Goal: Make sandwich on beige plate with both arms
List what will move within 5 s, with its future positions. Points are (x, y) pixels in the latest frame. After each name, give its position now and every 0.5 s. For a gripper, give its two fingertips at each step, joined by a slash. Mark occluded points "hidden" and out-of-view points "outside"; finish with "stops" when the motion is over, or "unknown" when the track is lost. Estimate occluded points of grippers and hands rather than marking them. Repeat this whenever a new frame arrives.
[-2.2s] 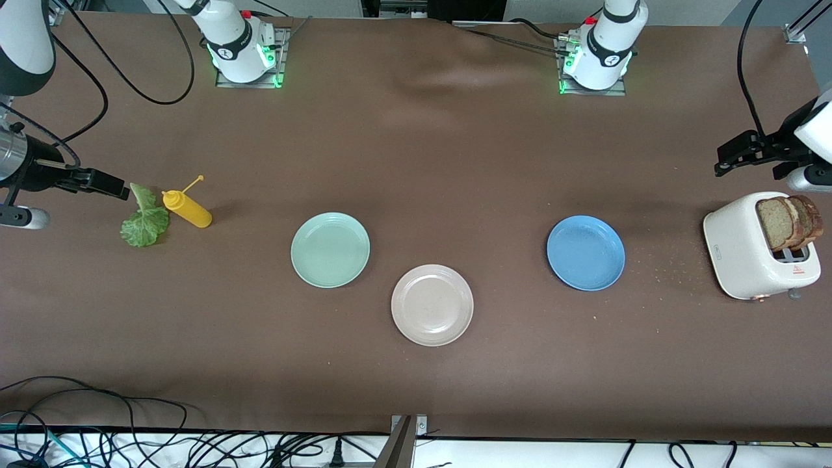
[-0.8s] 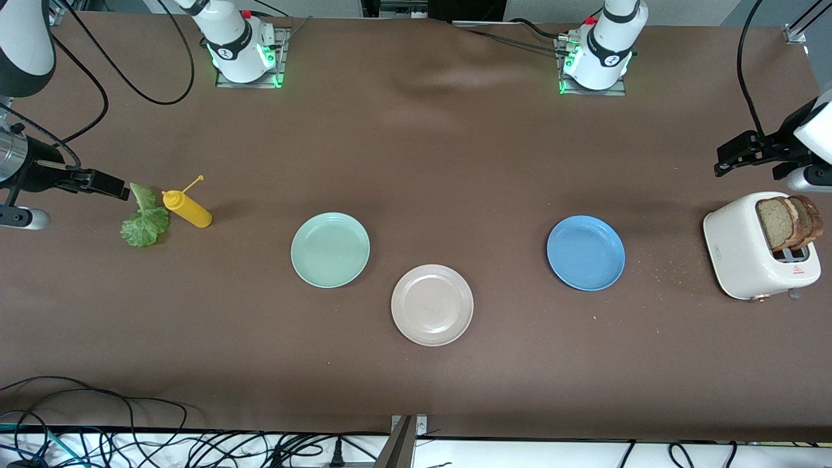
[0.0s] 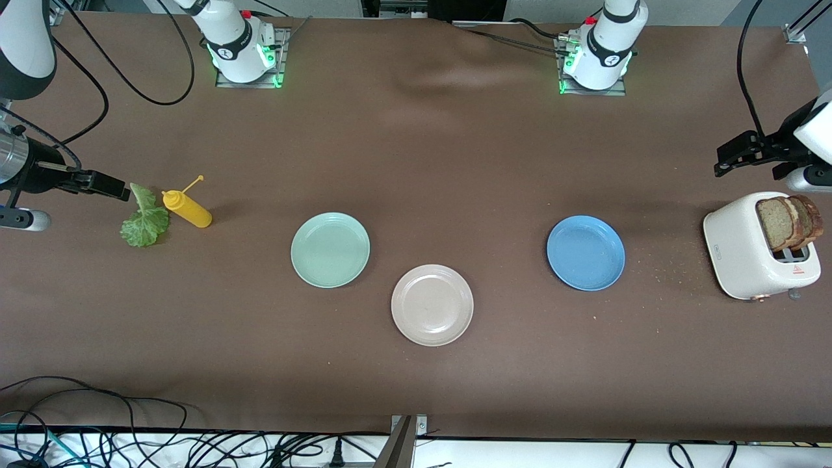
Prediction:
robot's left gripper: (718, 171)/(772, 174) (717, 171)/(771, 174) (716, 172)/(770, 175) (716, 172)/(770, 175) (721, 188)/(771, 187) (747, 211)/(791, 204) (761, 218)/(806, 211) (784, 224)/(830, 218) (772, 232)/(816, 227) (762, 236)/(805, 231) (762, 230)/(788, 227)

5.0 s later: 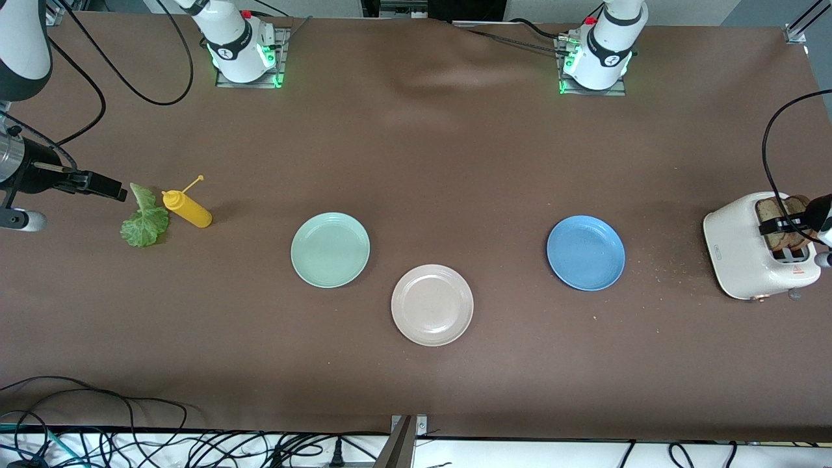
bread slice: (777, 225) (776, 224) (784, 227) (737, 238) (616, 250) (487, 261) (434, 297) (422, 305) (419, 304) (430, 308) (434, 307)
robot's left gripper: (762, 230)/(788, 227) (774, 220)/(780, 219) (794, 220)/(799, 220) (762, 227)/(766, 227) (627, 235)/(629, 235) (507, 255)/(508, 255) (448, 290)/(449, 291) (433, 298)/(435, 298) (433, 296)/(435, 297) (441, 302)/(454, 303) (456, 309)/(481, 310)
robot's right gripper: (77, 189)/(122, 196) (78, 190)/(124, 197) (78, 190)/(124, 197) (79, 190)/(124, 197) (79, 190)/(124, 197) (80, 192)/(125, 199) (86, 198)/(130, 205) (90, 201)/(134, 208) (94, 202)/(137, 209) (92, 205)/(135, 212) (65, 216)/(107, 221)

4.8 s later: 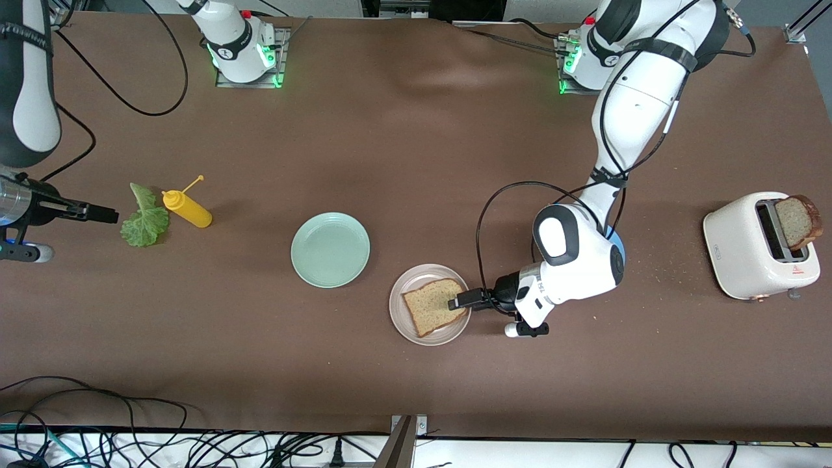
green lettuce leaf: (146, 220) (146, 220) (146, 220) (146, 220) (145, 220) (131, 226) (94, 238) (100, 252) (215, 266) (333, 284) (401, 294)
robot's left gripper: (448, 305)/(471, 307) (482, 313)/(510, 313) (559, 306)/(592, 304) (619, 286)/(657, 284) (658, 263)/(699, 259) (681, 242)/(724, 238) (669, 229)/(711, 225) (649, 200)/(689, 198) (645, 194)/(685, 191) (671, 189)/(715, 186) (701, 182)/(751, 180)
robot's right gripper: (71, 211)/(115, 217) (77, 219)/(116, 222) (110, 207)/(146, 208) (114, 198)/(148, 196) (127, 199)/(155, 197) (138, 200)/(143, 199) (89, 208)/(90, 208) (87, 218)/(89, 217) (210, 236)/(212, 235) (322, 259)/(324, 258) (381, 275)/(382, 274)

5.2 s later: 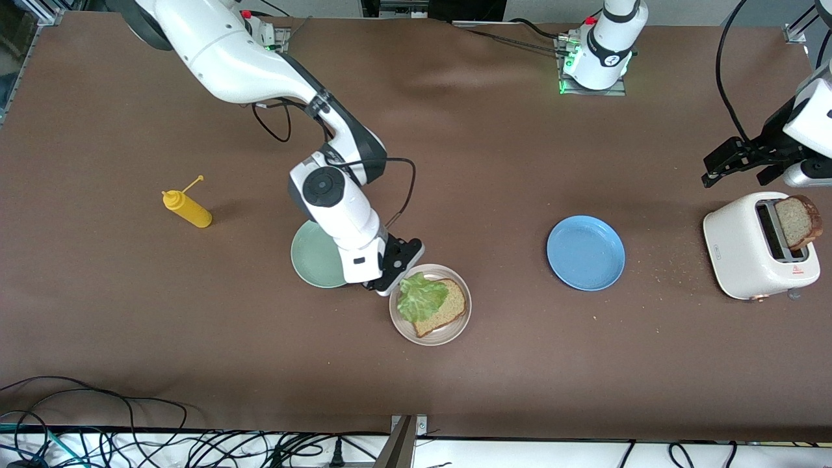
green lettuce leaf: (421, 296) (431, 302) (441, 307) (439, 311) stops
robot's left gripper: (705, 183)/(756, 181) (694, 194)/(745, 193) (690, 199)/(741, 198) stops
robot's right gripper: (396, 281)/(397, 279) (414, 288)/(415, 287) (415, 299)/(417, 297) (409, 306)/(423, 289) (393, 312)/(418, 286) (324, 291)/(359, 265) (173, 249)/(220, 232) (86, 212)/(135, 211) (98, 210)/(146, 211) (111, 190)/(156, 193) (111, 191)/(155, 193)

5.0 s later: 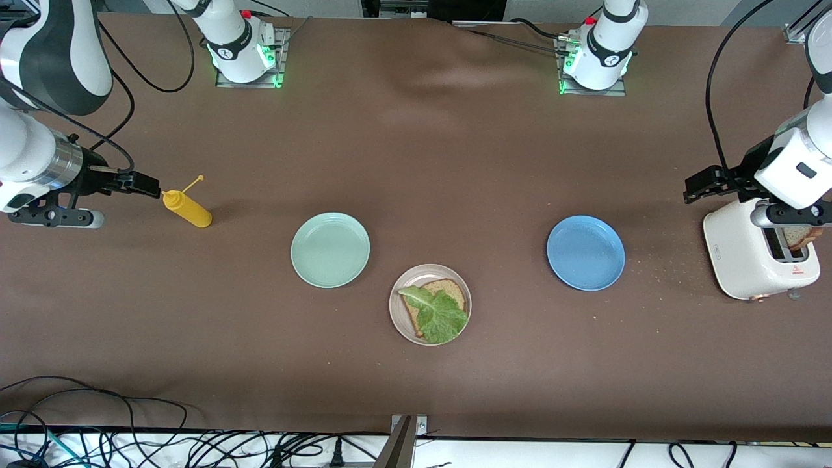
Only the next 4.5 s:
yellow mustard bottle: (189, 208) (189, 208) (189, 208) (189, 208) (189, 208) (189, 208) (191, 211) (195, 214) (234, 235) (299, 248)
robot's right gripper: (111, 191)/(155, 193) (103, 191)/(148, 192) (75, 196)/(114, 179) (115, 200)/(135, 170) (141, 213)/(155, 180) (164, 221)/(176, 189) (184, 224)/(194, 192) (206, 228)/(210, 208) (244, 248)/(246, 238) (292, 259)/(293, 253)

